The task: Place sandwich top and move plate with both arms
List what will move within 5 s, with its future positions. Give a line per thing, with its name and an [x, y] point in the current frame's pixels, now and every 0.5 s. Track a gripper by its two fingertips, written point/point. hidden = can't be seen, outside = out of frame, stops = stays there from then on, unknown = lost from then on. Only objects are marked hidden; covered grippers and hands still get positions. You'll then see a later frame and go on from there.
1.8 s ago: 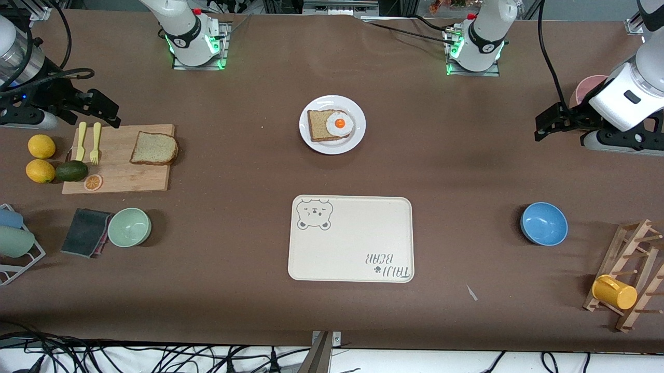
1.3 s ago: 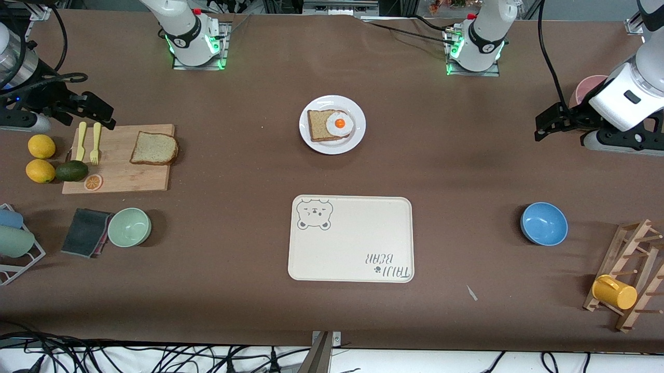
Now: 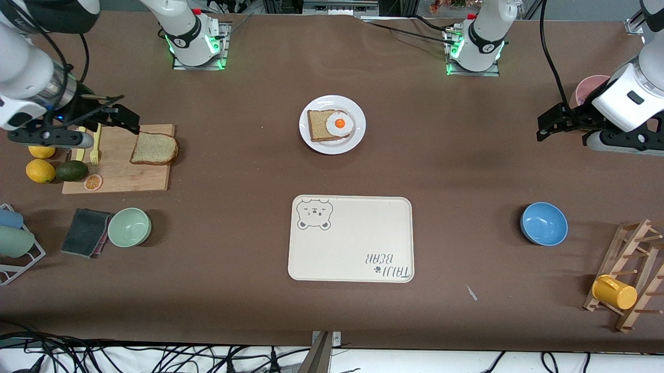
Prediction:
plain bread slice: [154, 148] [154, 148] [154, 148] [154, 148] [154, 148] [154, 148] [154, 148] [153, 148] [149, 149] [152, 149] [183, 137]
robot's right gripper: [98, 128]/[137, 131] [143, 135]/[179, 138] [151, 137]/[184, 141] [156, 148]/[186, 152] [158, 150]/[184, 156] [161, 146]/[180, 150] [163, 145]/[180, 149] [164, 144]/[180, 148] [160, 146]/[175, 150] [164, 149]/[167, 150] [186, 128]/[189, 129]

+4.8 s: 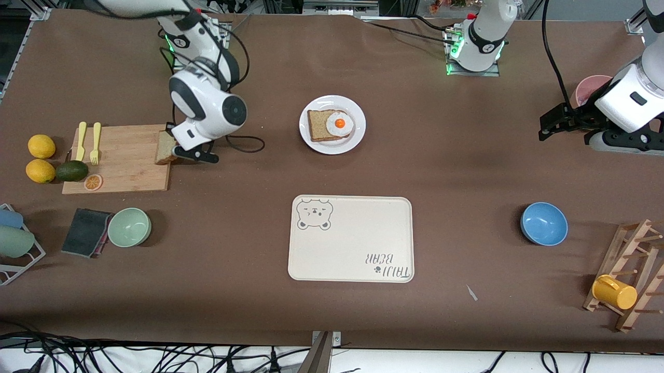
plain bread slice: [167, 147] [214, 119] [266, 107] [315, 101] [323, 107] [323, 109] [328, 112] [333, 114] stops
robot's left gripper: [541, 136]/[583, 140] [542, 136]/[584, 140] [545, 137]/[587, 140] [545, 137]/[587, 140] [546, 137]/[587, 140] [546, 137]/[587, 140] [546, 137]/[587, 140] [545, 137]/[587, 140] [541, 138]/[582, 141] [498, 138]/[534, 145] [429, 134]/[455, 142]
robot's right gripper: [176, 138]/[180, 139] [220, 105]/[222, 106] [284, 76]/[286, 76] [320, 82]/[322, 82] [328, 89]/[330, 90] [330, 94]/[332, 94] [326, 99]/[338, 101] [317, 95]/[346, 100] [287, 97]/[321, 101] [211, 112]/[248, 118] [130, 114]/[170, 121]

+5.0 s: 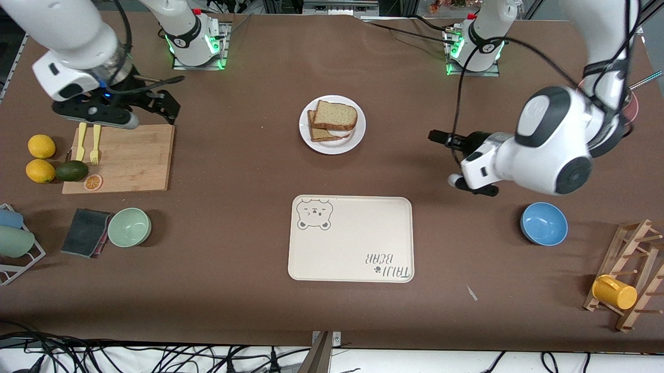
plain bread slice: [336, 115] [336, 115] [336, 115] [336, 115] [336, 115] [334, 117] [333, 121] [334, 143] [339, 174] [349, 207] [357, 229]
white round plate: [332, 124] [332, 124] [332, 124] [332, 124] [332, 124] [332, 124] [331, 129] [333, 150] [339, 182] [351, 214] [359, 237]
toasted bread slice: [328, 125] [328, 125] [328, 125] [328, 125] [328, 125] [327, 127] [326, 132] [328, 154] [334, 187] [344, 221] [351, 244]
fried egg: [339, 124] [339, 124] [339, 124] [339, 124] [339, 124] [339, 124] [338, 129] [340, 150] [346, 181] [356, 212] [363, 235]
robot's left gripper: [432, 134]/[458, 142] [386, 147]/[405, 155] [366, 139]/[379, 149] [356, 135]/[363, 146] [354, 133]/[360, 142] [355, 136]/[355, 137] [355, 139]/[356, 139] [351, 150]/[352, 150] [361, 184]/[362, 184] [385, 215]/[386, 215] [388, 239]/[389, 239]
robot's right gripper: [133, 115]/[172, 121] [91, 100]/[129, 107] [60, 102]/[102, 107] [66, 107]/[108, 111] [67, 108]/[109, 111] [75, 109]/[116, 111] [76, 108]/[117, 110] stops

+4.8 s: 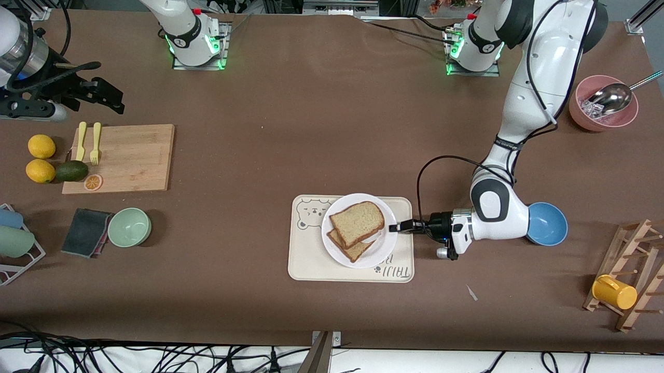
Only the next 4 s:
plain bread slice: [357, 224] [356, 235] stops
white round plate: [359, 231] [358, 243] stops
toasted bread slice: [352, 238] [351, 251] stops
fried egg: [363, 229] [362, 240] stops
robot's left gripper: [389, 229]/[390, 229] [387, 242]/[388, 242] [394, 245]/[402, 246] [418, 230]/[437, 236] [458, 207]/[487, 219] [518, 176]/[557, 189] [556, 126]/[604, 136] [542, 128]/[584, 132] [537, 135]/[578, 138]

